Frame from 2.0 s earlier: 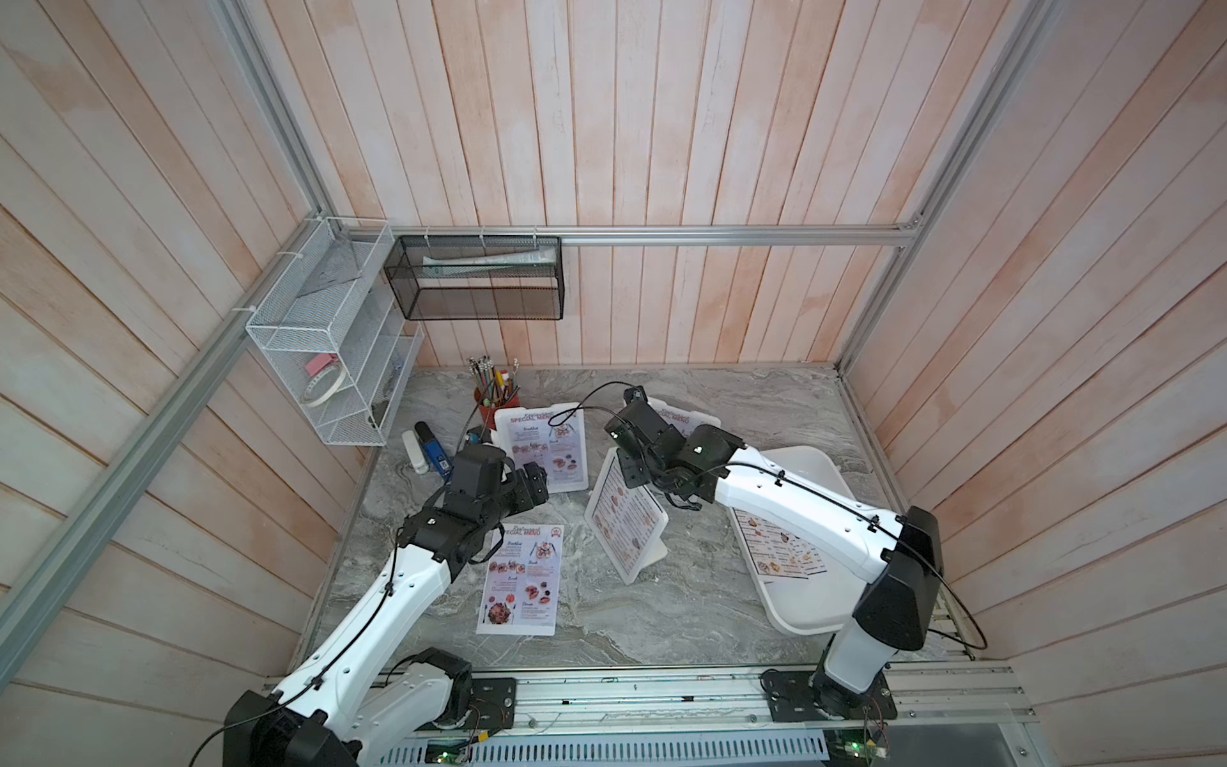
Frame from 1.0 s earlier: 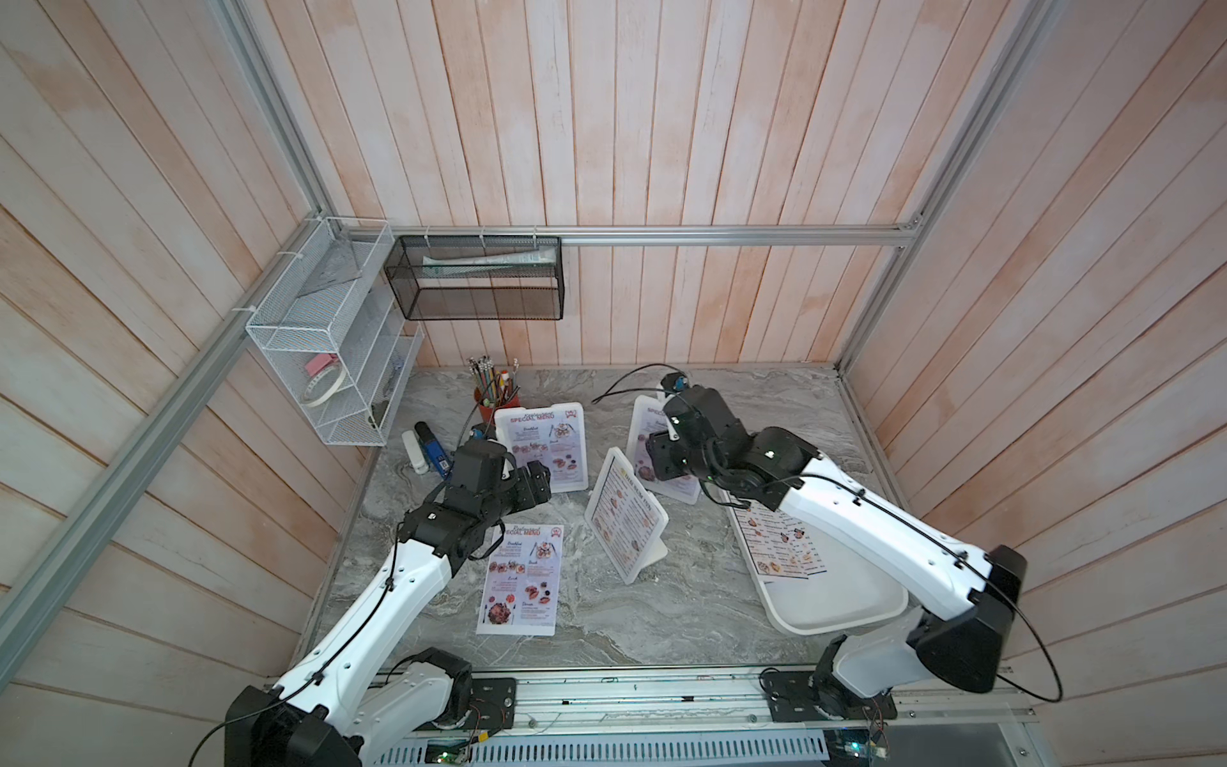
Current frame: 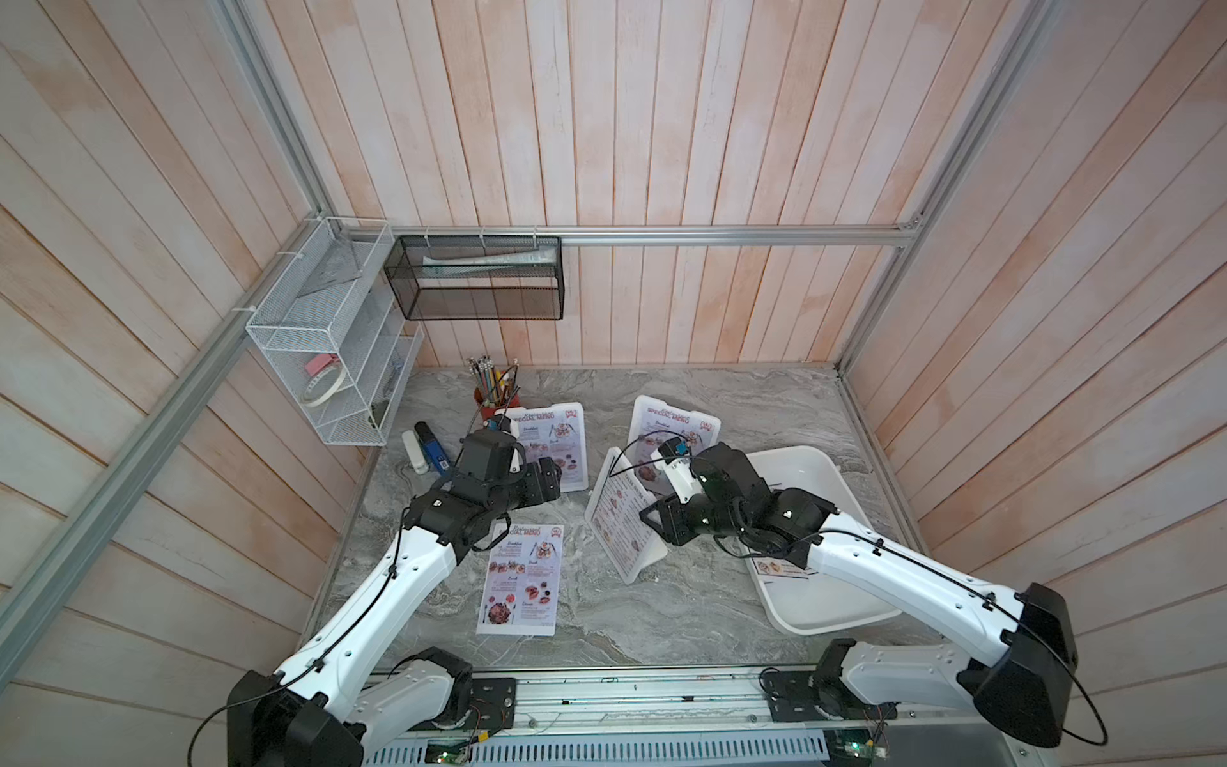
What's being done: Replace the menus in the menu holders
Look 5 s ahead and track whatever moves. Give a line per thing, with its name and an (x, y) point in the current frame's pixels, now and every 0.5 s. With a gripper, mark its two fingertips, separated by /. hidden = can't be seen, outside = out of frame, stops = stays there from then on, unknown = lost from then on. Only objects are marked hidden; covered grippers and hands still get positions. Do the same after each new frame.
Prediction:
menu holder with dim sum menu: (625, 516) (625, 514) (623, 510) (626, 421) (743, 318) (760, 340) (751, 364) (744, 379) (736, 395) (741, 396) (746, 396)
robot's left gripper: (518, 480)/(560, 471) (517, 476)/(559, 468) (515, 468)/(558, 460) (503, 453)/(547, 444) stops
robot's right gripper: (641, 515)/(656, 508) (646, 511)/(651, 508) (649, 502)/(653, 500) (651, 434)/(655, 432) (773, 305)/(778, 305) (791, 335)/(795, 335) (761, 370)/(765, 370) (752, 383)/(756, 383) (749, 377)/(760, 374) (739, 356)/(755, 352) (760, 402)/(770, 403)

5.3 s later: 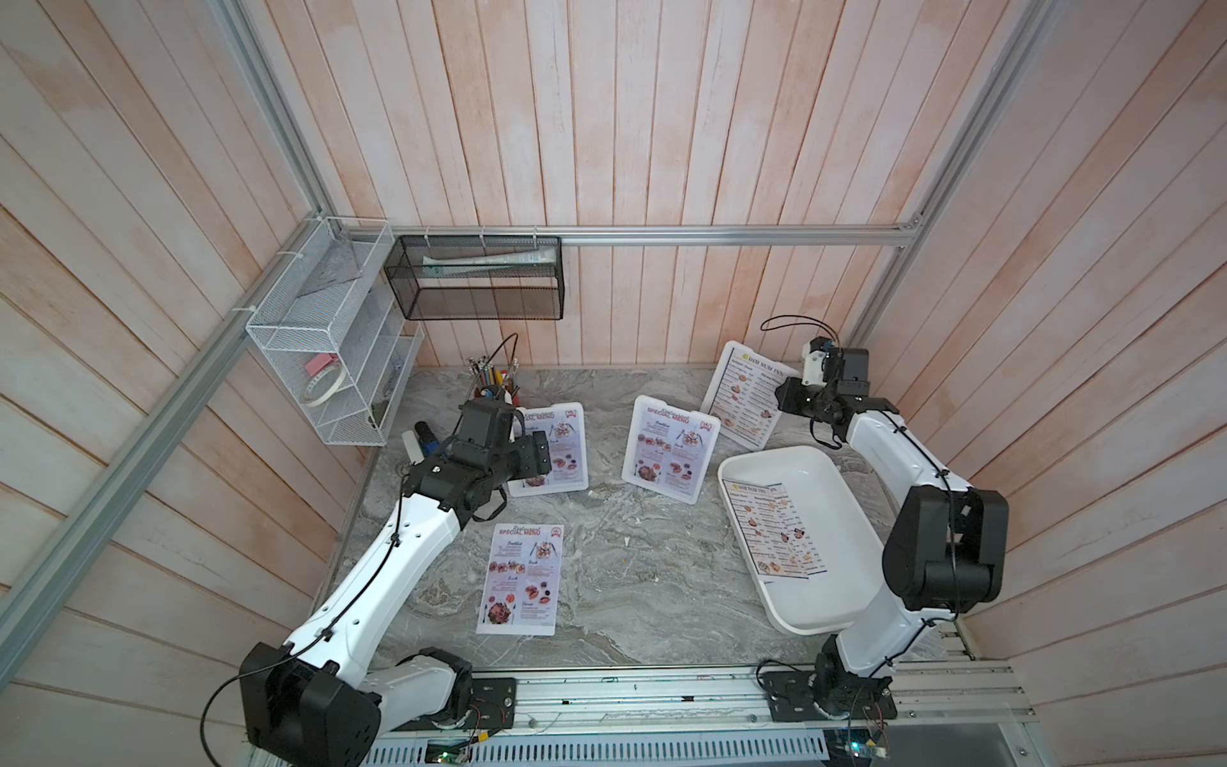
white translucent menu holder: (671, 449) (671, 449) (671, 449) (672, 449) (675, 449) (673, 449) (661, 450) (642, 454) stops
pink special menu sheet: (671, 453) (671, 453) (671, 453) (672, 452) (675, 451) (673, 451) (660, 452) (640, 456) stops
robot's left gripper: (502, 452)/(547, 446) (503, 451)/(548, 445) (504, 452)/(549, 446) (534, 483)/(577, 480) (532, 481)/(576, 476) (530, 480)/(574, 475) (527, 474)/(572, 469) (524, 473)/(570, 469) (524, 477)/(569, 473) (522, 478)/(568, 474) (517, 465)/(563, 460)
robot's right gripper: (776, 391)/(786, 394) (787, 376)/(797, 378) (780, 382)/(794, 385) (697, 410)/(712, 406) (693, 427)/(711, 423) (721, 419)/(739, 416) (690, 442)/(704, 436) (665, 464)/(677, 457) (669, 417)/(689, 410) (657, 430)/(677, 423) (659, 443)/(671, 440)

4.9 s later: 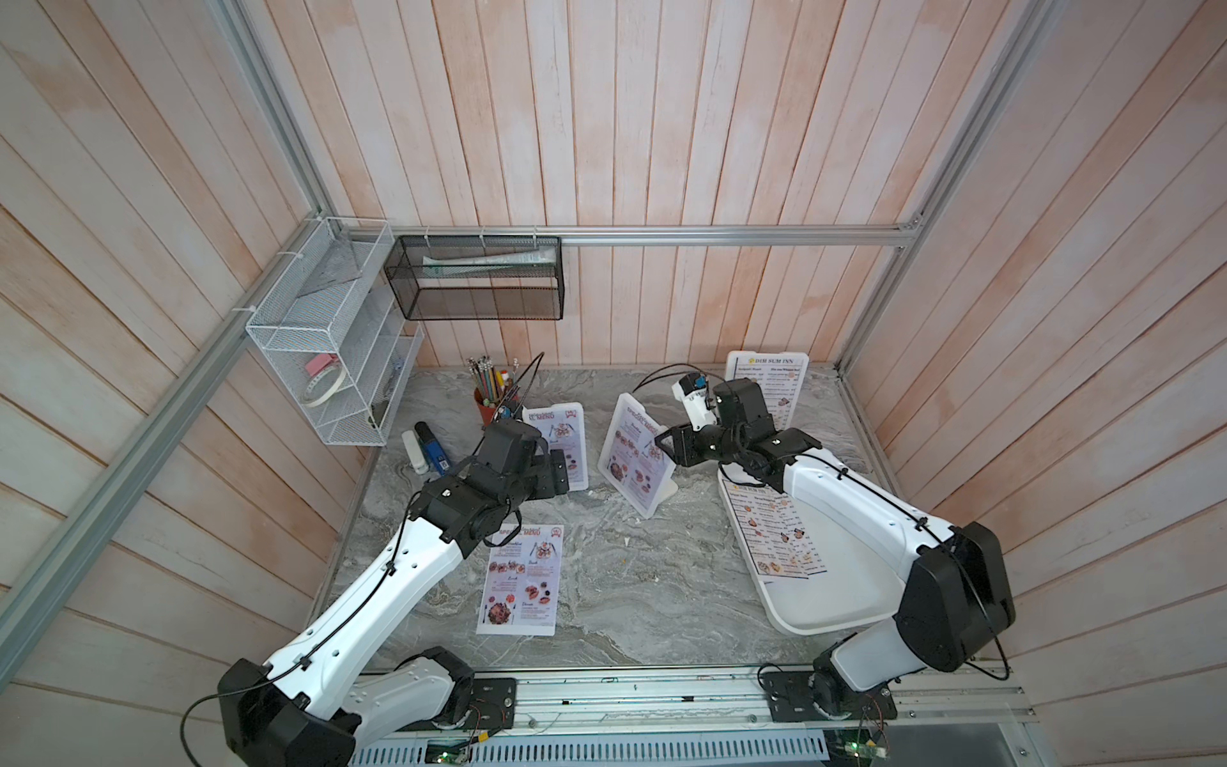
white translucent menu holder: (642, 454) (648, 458) (656, 472) stops
pink special menu sheet: (640, 456) (646, 460) (654, 474) stops
robot's right gripper: (656, 440)/(671, 436) (672, 446)/(677, 445) (678, 469)/(685, 467) (675, 432)/(688, 428) (669, 440)/(678, 437) stops

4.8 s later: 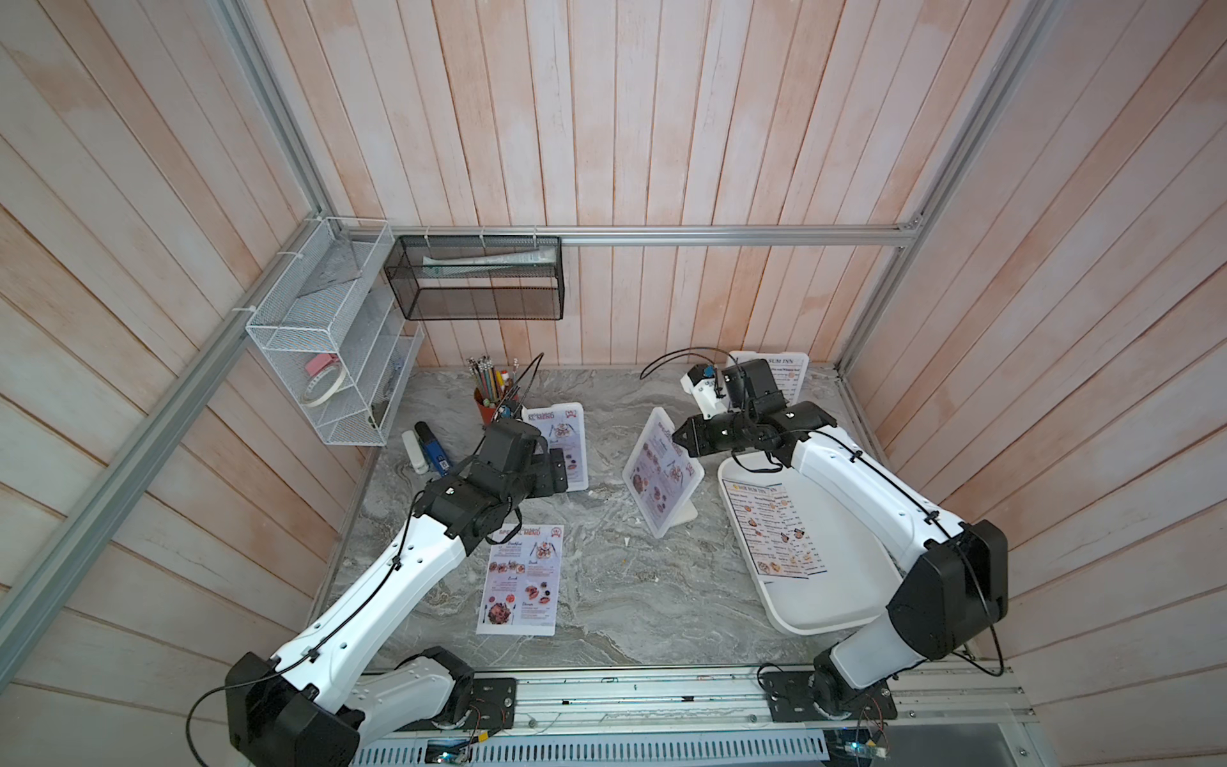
pink special menu sheet: (661, 474) (661, 476) (663, 474) (671, 447) (679, 421) (632, 437) (559, 493) (535, 600) (544, 589) stops
robot's left gripper: (515, 465)/(562, 460) (514, 467)/(561, 463) (514, 467)/(561, 463) (515, 468)/(562, 463) (514, 462)/(561, 457) (476, 455)/(525, 443) (434, 459)/(483, 439) (427, 466)/(475, 445) (439, 471)/(485, 452) (529, 474)/(577, 472) (649, 526)/(696, 541)
robot's right gripper: (674, 438)/(675, 437) (672, 438)/(673, 437) (673, 437)/(674, 437) (671, 433)/(672, 432) (680, 401)/(680, 401) (647, 376)/(647, 376) (536, 517)/(536, 517) (542, 538)/(543, 538) (541, 512)/(548, 500) (638, 422)/(657, 412) (775, 478)/(797, 489)

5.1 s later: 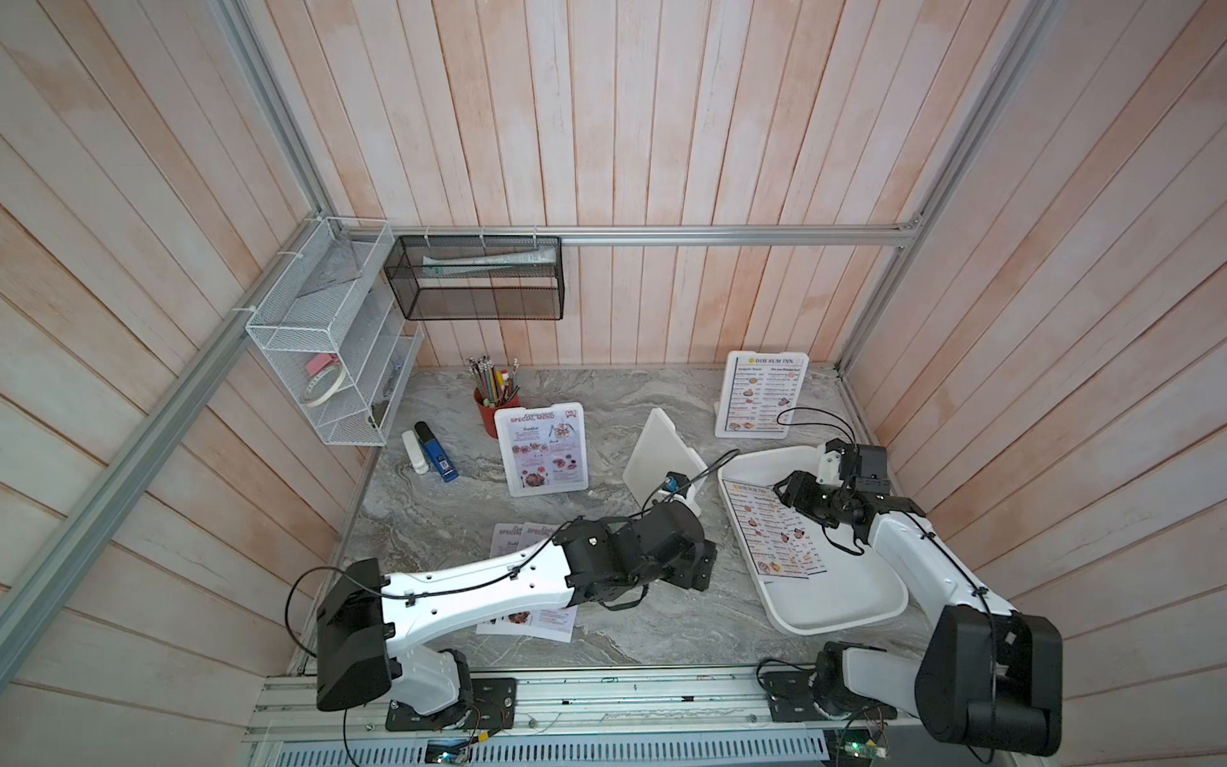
Dim Sum Inn menu sheet: (774, 529) (774, 529) (774, 529) (772, 529) (771, 529) (766, 516) (758, 494) (710, 454) (635, 403) (638, 417) (644, 431)
robot's left gripper: (667, 539)/(714, 555) (706, 575)/(752, 587) (720, 553)/(764, 560) (730, 544)/(764, 548) (741, 540)/(754, 541) (750, 538)/(751, 538) (762, 514)/(763, 514) (680, 417)/(681, 417) (630, 403)/(630, 403) (640, 423)/(641, 423) (643, 429)/(644, 429)
robot's right gripper: (776, 488)/(797, 499) (770, 510)/(787, 521) (767, 511)/(784, 522) (762, 516)/(774, 525) (761, 516)/(771, 523) (765, 503)/(779, 513) (795, 423)/(813, 433) (782, 383)/(793, 383) (691, 441)/(691, 430) (684, 456)/(684, 448) (681, 458)/(682, 451)

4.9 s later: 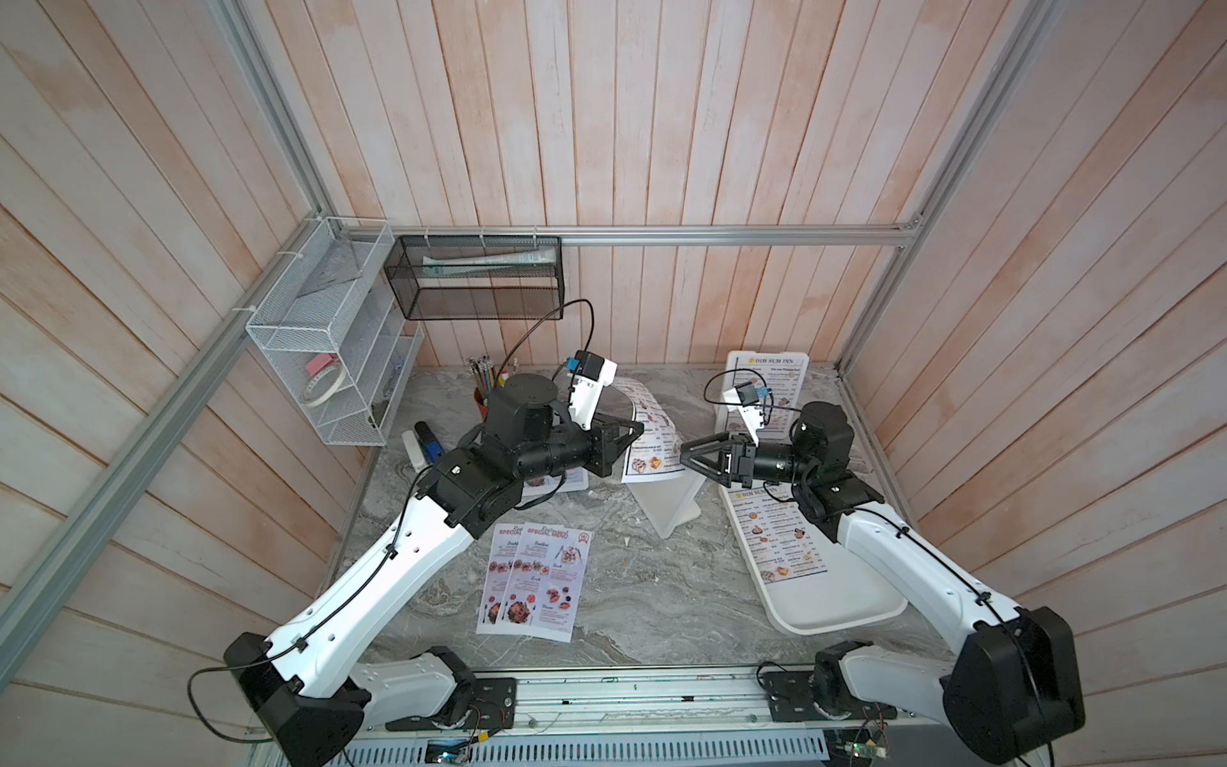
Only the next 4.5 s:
Dim Sum Inn menu sheet: (640, 428) (655, 440) (662, 442) (668, 444) (674, 445) (685, 442) (722, 400) stops
robot's left gripper: (642, 428)/(643, 429) (647, 440)/(647, 441) (641, 453)/(642, 453) (638, 465)/(639, 466) (639, 464)/(640, 465) (640, 463)/(648, 465) (618, 453)/(644, 454) (625, 438)/(647, 438) (634, 430)/(655, 430) (619, 428)/(644, 428)
robot's right gripper: (682, 457)/(682, 450) (681, 457)/(679, 449) (686, 457)/(679, 447) (694, 450)/(687, 439) (701, 441)/(699, 437) (706, 425)/(706, 425) (736, 388)/(736, 388) stops

